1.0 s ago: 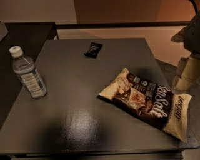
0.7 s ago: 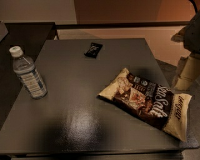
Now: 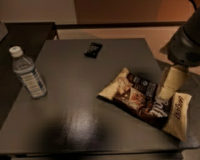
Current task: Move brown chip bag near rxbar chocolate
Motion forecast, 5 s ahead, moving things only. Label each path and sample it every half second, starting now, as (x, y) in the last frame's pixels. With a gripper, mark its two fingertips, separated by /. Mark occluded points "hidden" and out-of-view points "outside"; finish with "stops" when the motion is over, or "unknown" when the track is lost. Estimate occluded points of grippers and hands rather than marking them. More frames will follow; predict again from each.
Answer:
brown chip bag: (149, 102) (149, 102) (149, 102) (149, 102) (149, 102) (146, 100) (138, 92) (131, 80) (127, 63) (125, 50) (123, 47)
robot gripper: (160, 101)/(160, 52) (145, 106)/(151, 60) (130, 107)/(141, 67) (123, 107)/(134, 71) (121, 107)/(131, 76) (120, 100)/(126, 83) (117, 87)/(120, 80) (114, 73)/(116, 68) (112, 57)/(114, 53) (113, 45)/(115, 41) (112, 41)/(114, 36)

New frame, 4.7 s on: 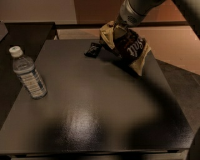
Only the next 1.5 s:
brown chip bag: (125, 46) (122, 47) (118, 48) (116, 49)
robot gripper: (113, 41)/(115, 37) (111, 41)/(113, 35) (109, 41)/(112, 34) (108, 42)/(111, 32)

